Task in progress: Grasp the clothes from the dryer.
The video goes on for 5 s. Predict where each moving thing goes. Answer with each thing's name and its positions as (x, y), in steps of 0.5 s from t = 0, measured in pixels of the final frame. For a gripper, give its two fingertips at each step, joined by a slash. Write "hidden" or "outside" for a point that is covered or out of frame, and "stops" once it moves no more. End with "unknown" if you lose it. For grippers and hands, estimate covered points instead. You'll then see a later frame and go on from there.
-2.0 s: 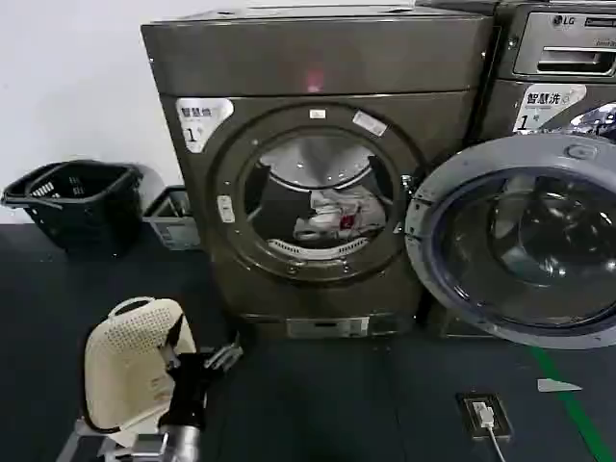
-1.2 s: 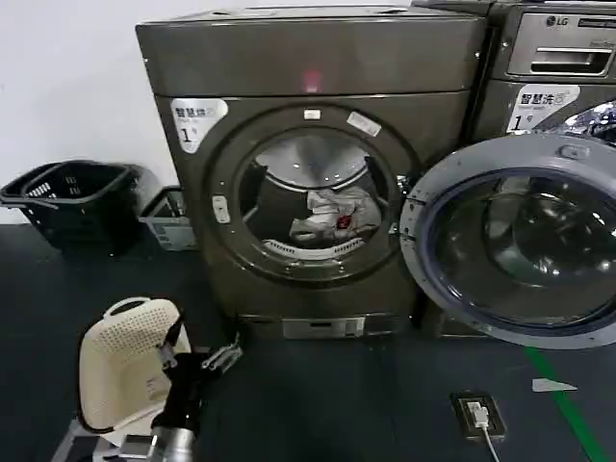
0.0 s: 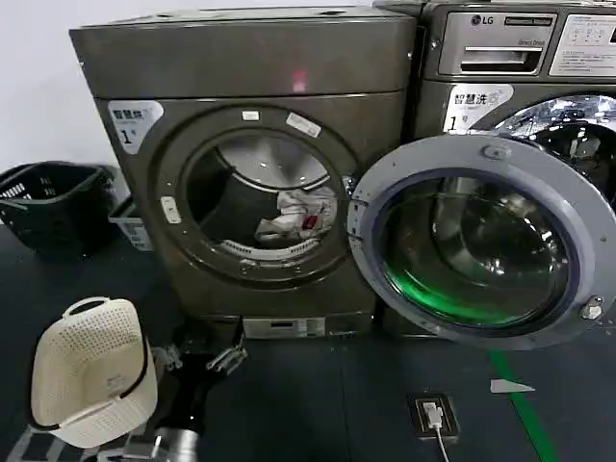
grey garment with red patch: (300, 214) (291, 215) (294, 215) (291, 222) (289, 229) (287, 238) (287, 248) (285, 259) (281, 275) (276, 294) (272, 308)
black two-finger gripper: (186, 314)/(242, 315) (186, 313)/(242, 313) (186, 312)/(242, 311) (187, 311)/(241, 312) (188, 310)/(241, 313) (189, 310)/(241, 313) (188, 309)/(241, 310) (187, 308)/(240, 308) (186, 307)/(240, 307) (185, 305)/(239, 304) (187, 293)/(240, 292)

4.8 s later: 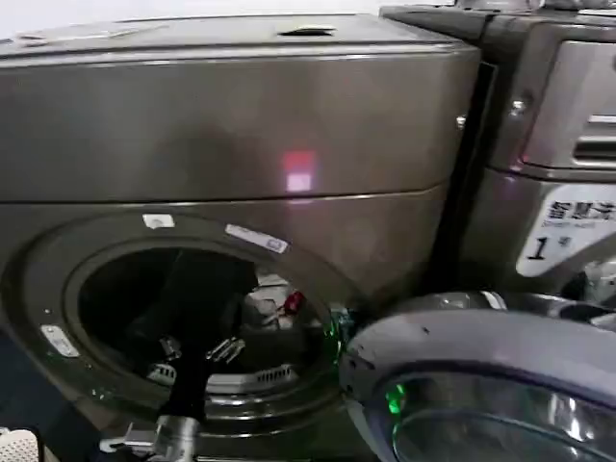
black two-finger gripper: (185, 302)/(239, 301) (189, 278)/(241, 278) (197, 256)/(246, 258) (216, 243)/(262, 248) (227, 244)/(269, 250) (234, 263)/(272, 267) (243, 275)/(275, 280) (252, 284)/(271, 287) (259, 290)/(267, 292) (252, 280)/(261, 282) (246, 270)/(254, 272)

